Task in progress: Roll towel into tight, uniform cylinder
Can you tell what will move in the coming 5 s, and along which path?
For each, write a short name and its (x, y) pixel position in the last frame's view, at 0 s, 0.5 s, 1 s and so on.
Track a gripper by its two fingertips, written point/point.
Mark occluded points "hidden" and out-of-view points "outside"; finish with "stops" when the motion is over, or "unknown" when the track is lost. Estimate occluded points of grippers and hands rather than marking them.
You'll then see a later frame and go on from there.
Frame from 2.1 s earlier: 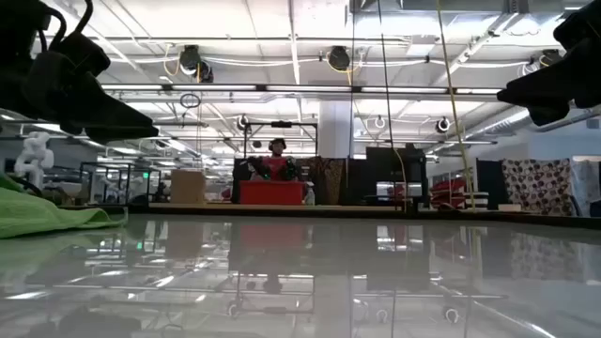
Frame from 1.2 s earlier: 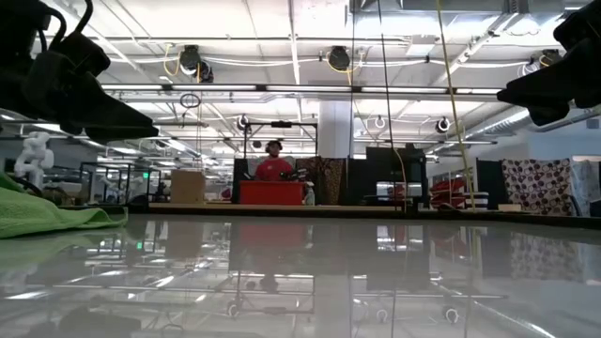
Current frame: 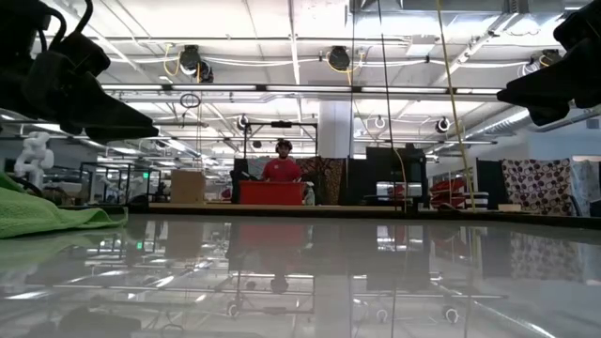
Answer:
robot's right gripper: (507, 89)/(498, 96) (507, 89)/(498, 96) (507, 89)/(498, 96) (507, 89)/(498, 96) (507, 89)/(498, 96) (504, 63)/(495, 75) (503, 31)/(494, 45) (498, 31)/(491, 45) outside/(492, 15) outside/(482, 5) outside

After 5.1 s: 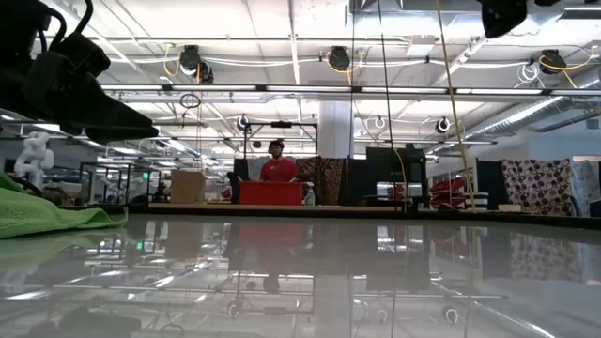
robot's left gripper: (158, 134)/(150, 125) (159, 132)/(151, 123) (162, 119)/(155, 107) (167, 86)/(160, 66) (168, 87)/(164, 68) (151, 141)/(141, 126) (141, 187)/(126, 185) (144, 217)/(123, 226) (136, 215)/(117, 219) (134, 210)/(118, 211) (115, 237)/(110, 238)
robot's right gripper: outside outside outside outside/(352, 11) (294, 29)/(292, 42) (238, 86)/(242, 92) (236, 93)/(241, 98) (238, 96)/(243, 102) (245, 109)/(248, 115) (257, 122)/(257, 127) (260, 129)/(261, 133)

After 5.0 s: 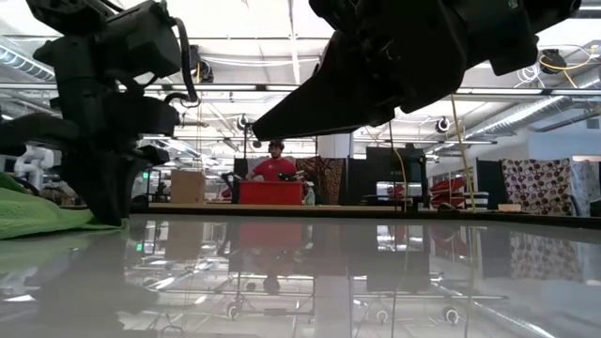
green towel: (34, 210) (126, 180) (218, 150) (237, 130) (218, 130) (231, 130) (231, 130) (235, 130) (262, 117) (314, 89) (336, 113)
robot's left gripper: (115, 237)/(110, 238) (179, 168)/(179, 168) (247, 23)/(247, 23) outside outside outside outside outside outside outside outside
robot's right gripper: (260, 129)/(261, 133) (265, 133)/(265, 136) (267, 153)/(274, 153) (274, 142)/(281, 138) (278, 126)/(287, 123) (259, 75)/(271, 77) (266, 116)/(277, 116) (268, 140)/(269, 140) (312, 57)/(312, 57) outside (422, 6)/(422, 6)

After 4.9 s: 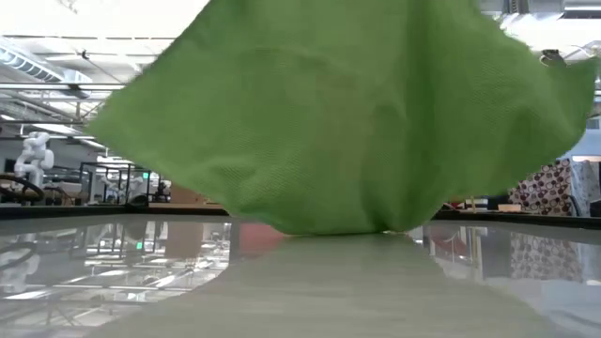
green towel: (340, 109) (332, 115) (334, 145) (329, 209) (343, 221) (324, 204) (324, 154) (317, 101) (319, 118) (327, 162) (337, 180)
robot's left gripper: outside (270, 14)/(270, 14) (256, 42)/(256, 42) (198, 159)/(197, 159) (193, 171)/(193, 171) (175, 160)/(175, 160) (196, 61)/(196, 61) outside (221, 42)/(221, 42) (194, 85)/(194, 85) (146, 130)/(146, 130)
robot's right gripper: outside (382, 47)/(382, 47) (429, 61)/(429, 61) (519, 165)/(477, 169) (512, 227)/(482, 210) (517, 224)/(513, 221) (482, 78)/(482, 78) (439, 0)/(439, 0) (422, 36)/(422, 36) (500, 123)/(500, 123) outside

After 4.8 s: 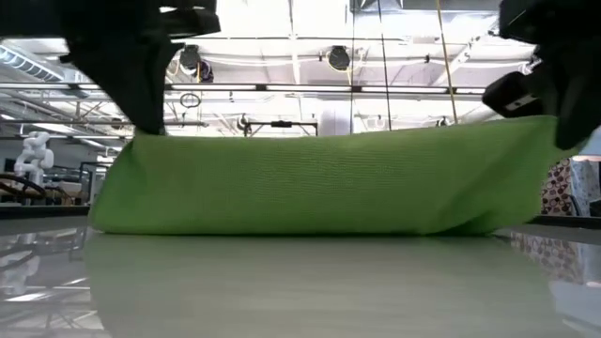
green towel: (331, 182) (346, 177) (343, 182) (341, 188) (336, 195) (333, 203) (346, 205) (367, 187) (354, 197) (347, 210) (341, 219)
robot's left gripper: (156, 137)/(156, 137) (130, 129)/(130, 129) (137, 127)/(137, 127) (185, 128)/(185, 128) (179, 161)/(179, 161) (191, 174)/(191, 174) (211, 182)/(211, 182) (206, 153)/(206, 153) (218, 172)/(218, 172) (220, 177)/(220, 177) (217, 173)/(213, 189)
robot's right gripper: (565, 145)/(565, 145) outside outside (508, 150)/(508, 150) (468, 155)/(468, 155) (468, 180)/(468, 180) (508, 184)/(508, 184) (540, 95)/(539, 95) (491, 172)/(491, 172) (476, 188)/(476, 188) (475, 191)/(469, 189)

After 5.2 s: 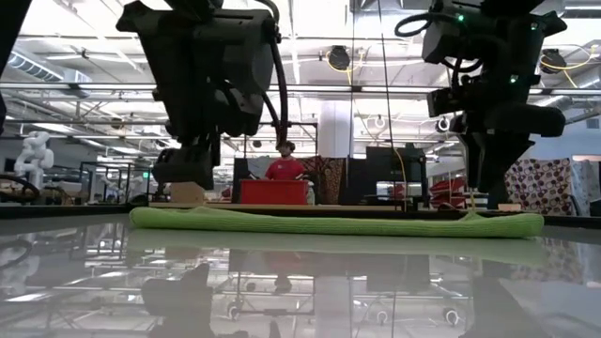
green towel: (336, 223) (333, 223) (319, 223) (307, 224) (312, 225) (319, 227) (331, 228) (339, 229) (381, 232) (406, 234) (406, 234)
robot's left gripper: (217, 164)/(211, 187) (204, 201)/(193, 225) (185, 196)/(170, 219) (222, 195)/(212, 207) (238, 206)/(233, 217) (251, 208)/(245, 219) (258, 188)/(256, 197) (208, 199)/(198, 210) (219, 214)/(213, 224) (268, 196)/(265, 208) (250, 200)/(247, 207)
robot's right gripper: (483, 192)/(473, 188) (435, 165)/(428, 164) (448, 182)/(439, 181) (437, 192)/(426, 193) (468, 222)/(457, 224) (505, 221)/(484, 233) (473, 132)/(439, 148) (407, 189)/(391, 190) (429, 241)/(411, 240) (423, 199)/(401, 208) (368, 200)/(355, 198)

